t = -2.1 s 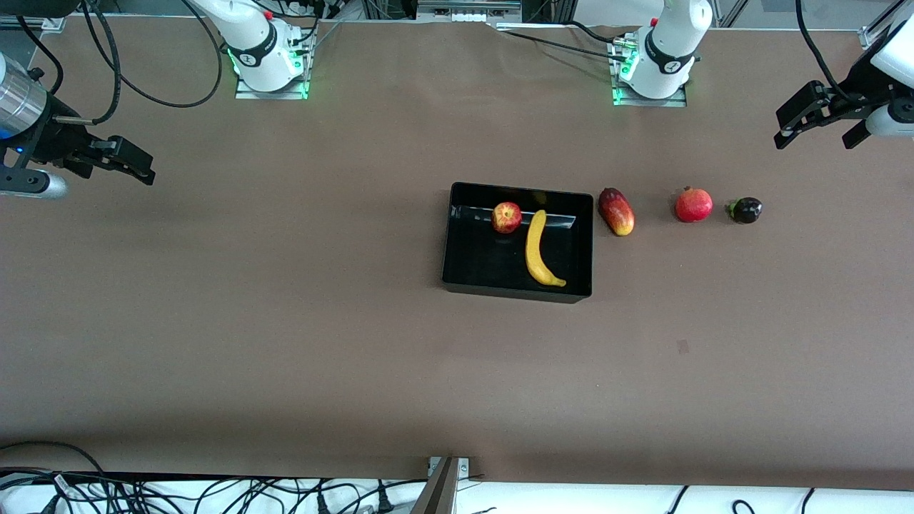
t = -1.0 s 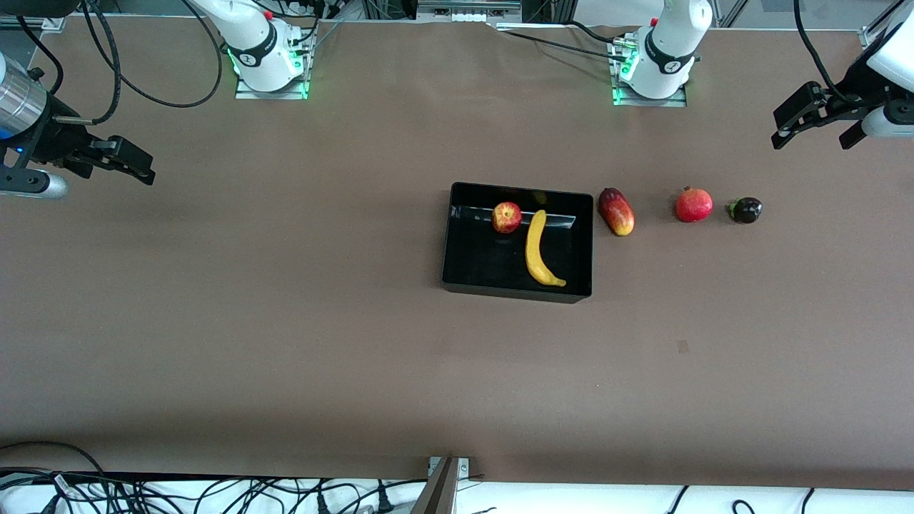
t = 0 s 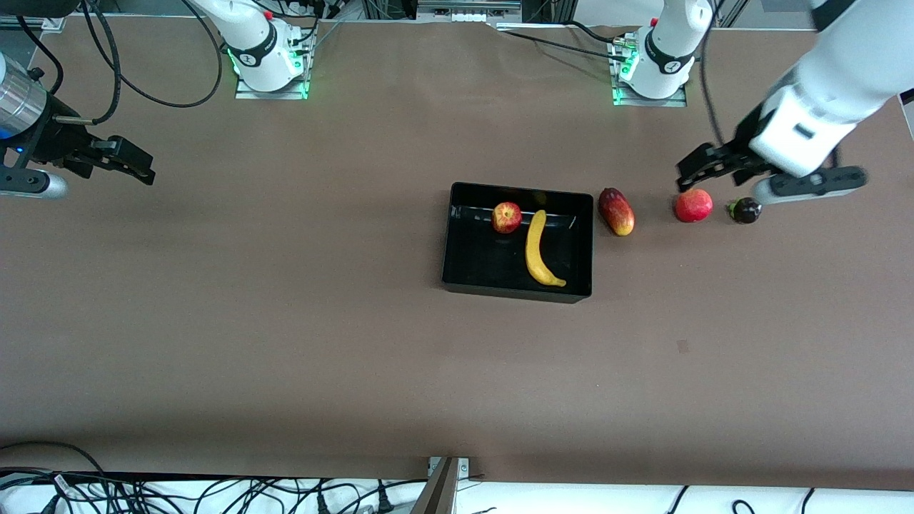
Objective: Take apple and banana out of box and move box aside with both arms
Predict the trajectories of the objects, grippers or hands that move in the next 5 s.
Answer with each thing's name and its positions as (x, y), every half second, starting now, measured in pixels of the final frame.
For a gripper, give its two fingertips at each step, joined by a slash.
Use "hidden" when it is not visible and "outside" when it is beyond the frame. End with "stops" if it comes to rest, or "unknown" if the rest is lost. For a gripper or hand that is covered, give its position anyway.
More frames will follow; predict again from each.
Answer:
red-yellow apple: (507, 217) (507, 217) (507, 217) (507, 217) (507, 217) hidden hidden hidden hidden (588, 238) (650, 275)
robot's left gripper: (679, 189)/(730, 183) (590, 234)/(633, 216) (549, 253)/(585, 232) (538, 254)/(573, 232) (511, 246)/(547, 229) (496, 232)/(531, 218) (495, 231)/(529, 218) (497, 228)/(519, 220) (510, 233)/(534, 224) (587, 255)/(615, 248) (665, 289)/(693, 287)

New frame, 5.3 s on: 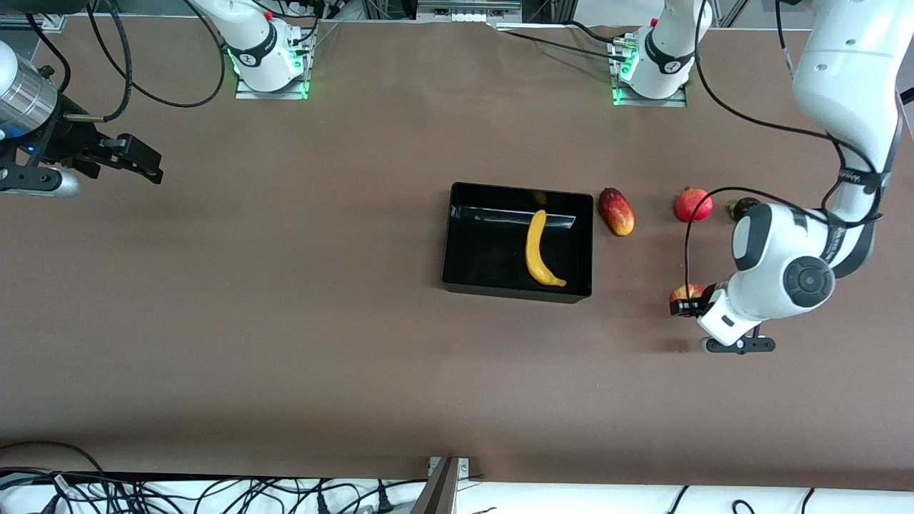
yellow banana: (540, 251) (540, 251) (540, 251) (540, 251) (540, 251) (540, 251) (544, 250) (581, 242) (621, 234) (723, 271) (738, 306)
robot's left gripper: (676, 312)/(703, 311) (670, 321)/(696, 322) (649, 306)/(690, 303) (562, 271)/(602, 261) (536, 255)/(573, 246) (521, 251)/(556, 241) (525, 252)/(545, 246) (538, 244)/(551, 240) (593, 236)/(609, 233) (710, 268)/(726, 269) (722, 304)/(737, 307)
robot's right gripper: (100, 173)/(157, 178) (100, 173)/(157, 178) (100, 173)/(157, 178) (100, 173)/(157, 178) (102, 173)/(159, 178) (102, 173)/(159, 178) (102, 173)/(159, 178) (102, 173)/(159, 178) (103, 173)/(160, 178) (104, 173)/(161, 178) (120, 185)/(177, 188)

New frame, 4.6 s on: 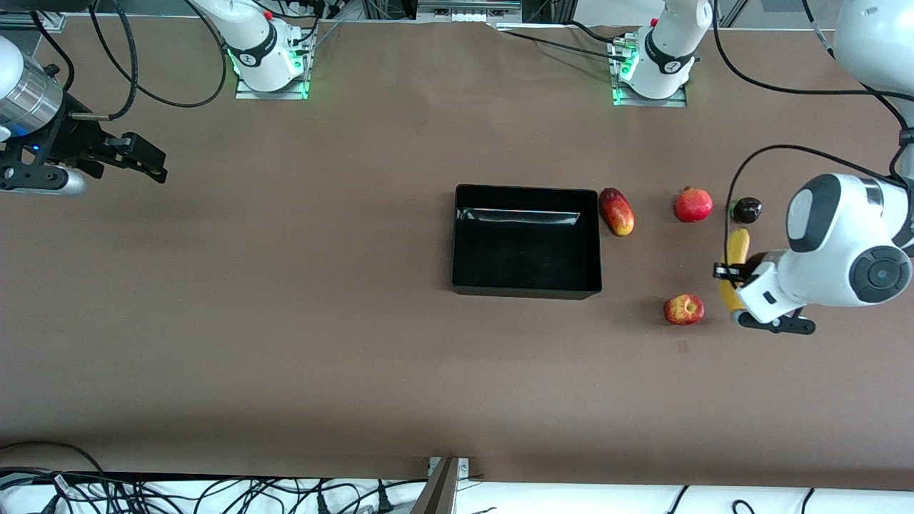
yellow banana: (735, 276) (738, 309) stops
black rectangular box: (527, 241) (527, 241) (527, 241) (527, 241) (527, 241) (527, 241) (524, 243) (504, 249) (369, 269) (285, 265) (266, 257)
robot's left gripper: (717, 273)/(733, 275) (722, 306)/(736, 308) (722, 308)/(744, 312) (753, 253)/(802, 259) (783, 168)/(844, 174) (770, 95)/(837, 100) (769, 102)/(834, 106) (769, 107)/(834, 111) (774, 108)/(838, 112) (783, 109)/(847, 112) (791, 110)/(855, 112)
robot's right gripper: (104, 173)/(161, 178) (127, 190)/(183, 192) (178, 200)/(232, 198) (295, 219)/(342, 217) (403, 235)/(444, 236) (431, 240)/(467, 240) (450, 237)/(461, 237) (431, 245)/(432, 245) (292, 272)/(294, 272) (204, 270)/(206, 270) (203, 256)/(204, 256)

